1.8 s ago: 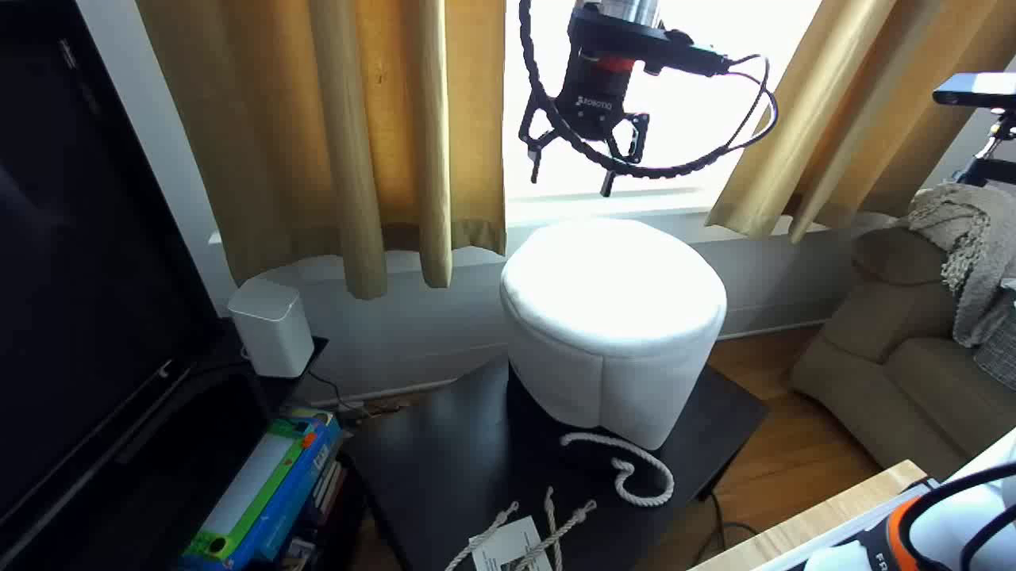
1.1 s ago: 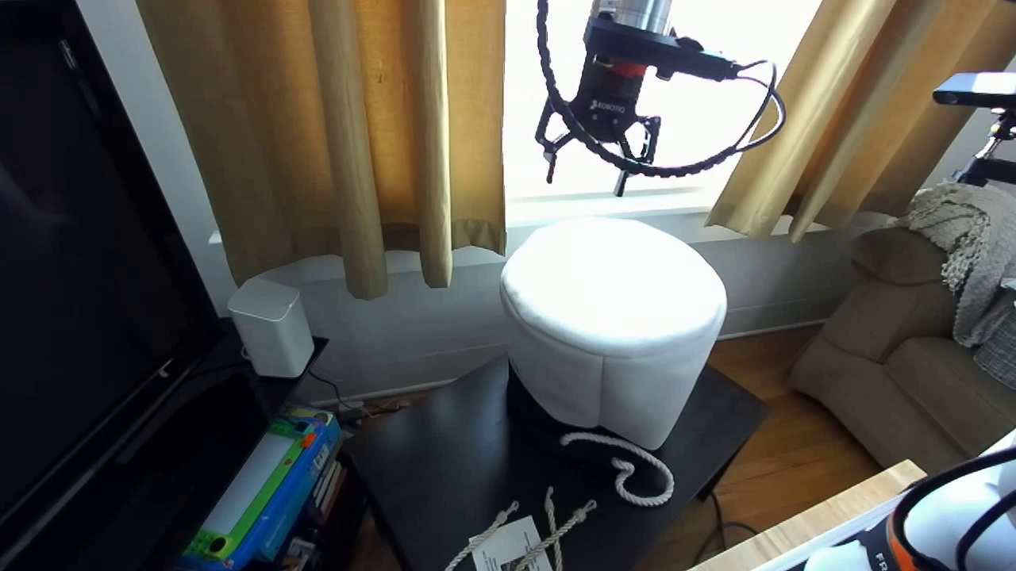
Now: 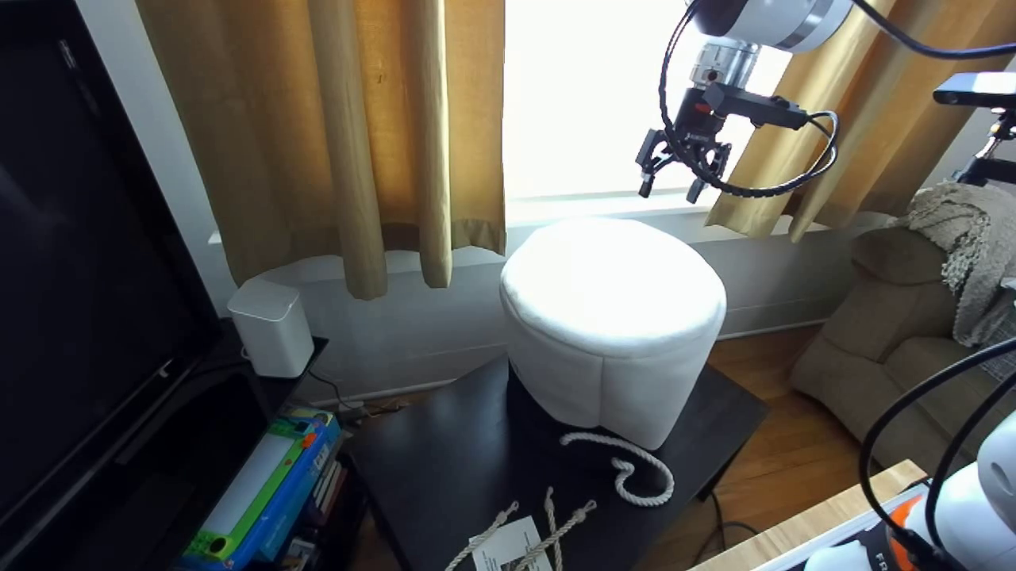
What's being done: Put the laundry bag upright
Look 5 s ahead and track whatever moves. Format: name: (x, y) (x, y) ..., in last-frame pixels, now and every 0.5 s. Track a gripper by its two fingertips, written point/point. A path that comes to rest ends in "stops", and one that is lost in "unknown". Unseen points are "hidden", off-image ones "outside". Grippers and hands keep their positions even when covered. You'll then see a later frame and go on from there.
white and black laundry bag: (610, 343) (610, 343) (610, 343) (610, 343) (609, 341) (615, 332) (637, 312) (629, 311) (620, 321) (621, 327) (625, 337)
gripper: (690, 203)/(647, 199) (701, 213)/(663, 214) (707, 232)/(673, 234) (697, 259)/(662, 257) (683, 269)/(660, 266) (670, 254)/(666, 253) (683, 223)/(679, 223) (666, 230)/(662, 230) (651, 250)/(643, 251) (658, 262)/(625, 266) (654, 265)/(609, 268)

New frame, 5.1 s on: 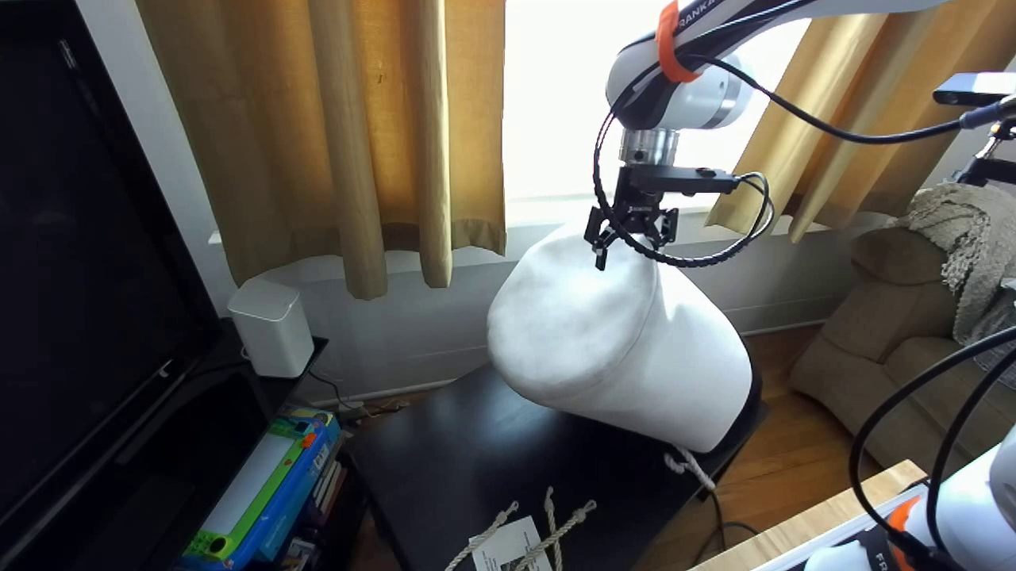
white and black laundry bag: (625, 339) (622, 355) (610, 360) (584, 365) (525, 385) stops
gripper: (649, 267)/(604, 270) (625, 262)/(585, 268) (593, 260)/(558, 267) (562, 254)/(532, 258) (568, 272)/(538, 276) (610, 263)/(576, 266) (683, 267)/(643, 263) (706, 287)/(664, 281) (701, 312)/(659, 304) (674, 338)/(639, 326) (641, 337)/(615, 323)

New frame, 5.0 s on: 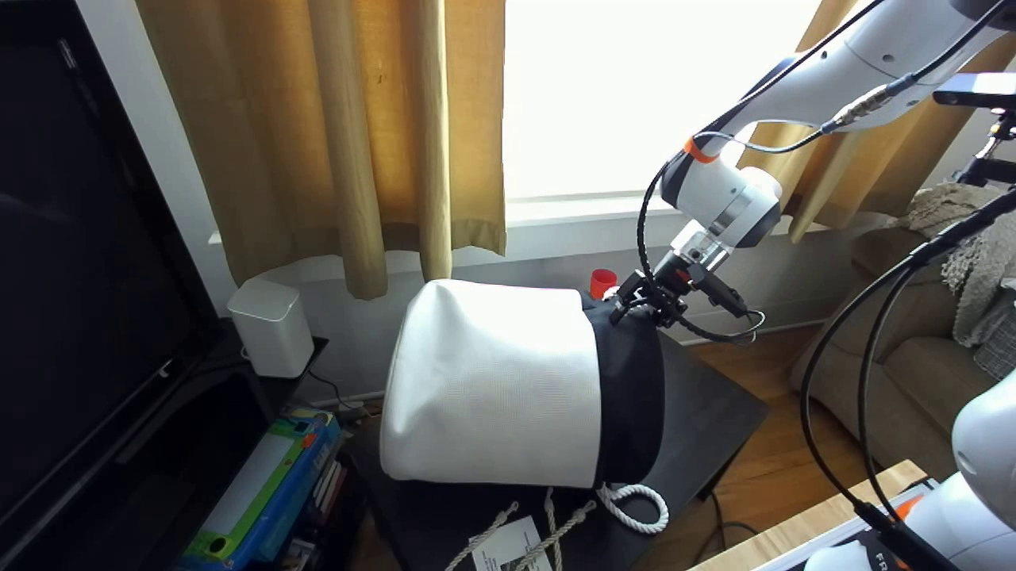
white and black laundry bag: (522, 385) (527, 376) (532, 367) (545, 358) (587, 346) (612, 337) (648, 335) (669, 331) (648, 347) (624, 345) (605, 357)
gripper: (641, 337)/(615, 323) (628, 327)/(618, 320) (617, 302)/(614, 301) (623, 276)/(620, 275) (647, 250)/(643, 250) (664, 232)/(660, 233) (677, 227)/(673, 229) (677, 228)/(673, 230) (675, 236)/(651, 250) (657, 237)/(613, 257) (623, 244)/(577, 255)

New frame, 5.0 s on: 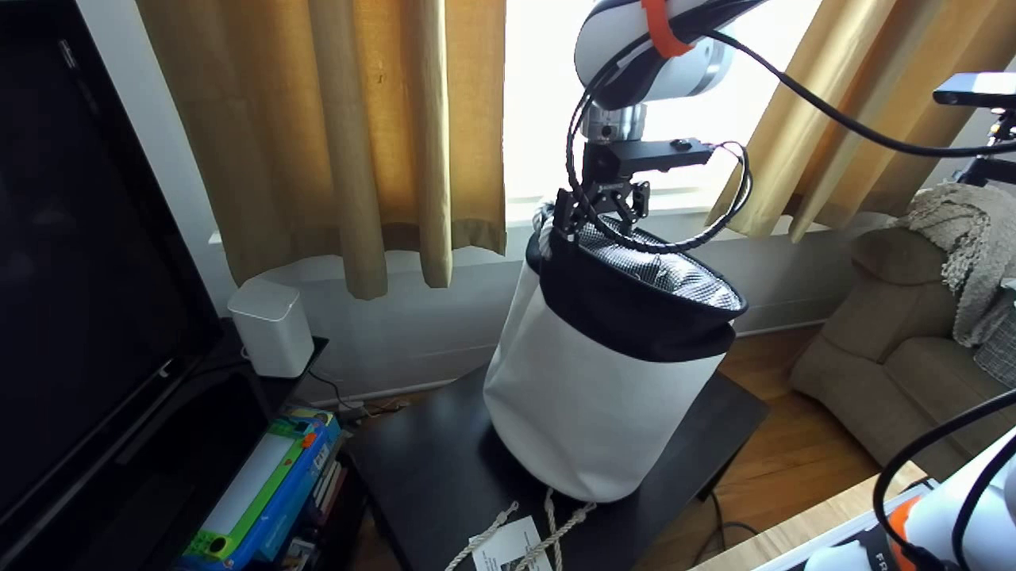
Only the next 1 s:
gripper: (623, 244)/(577, 255) (639, 175)/(592, 179) (696, 111)/(644, 109)

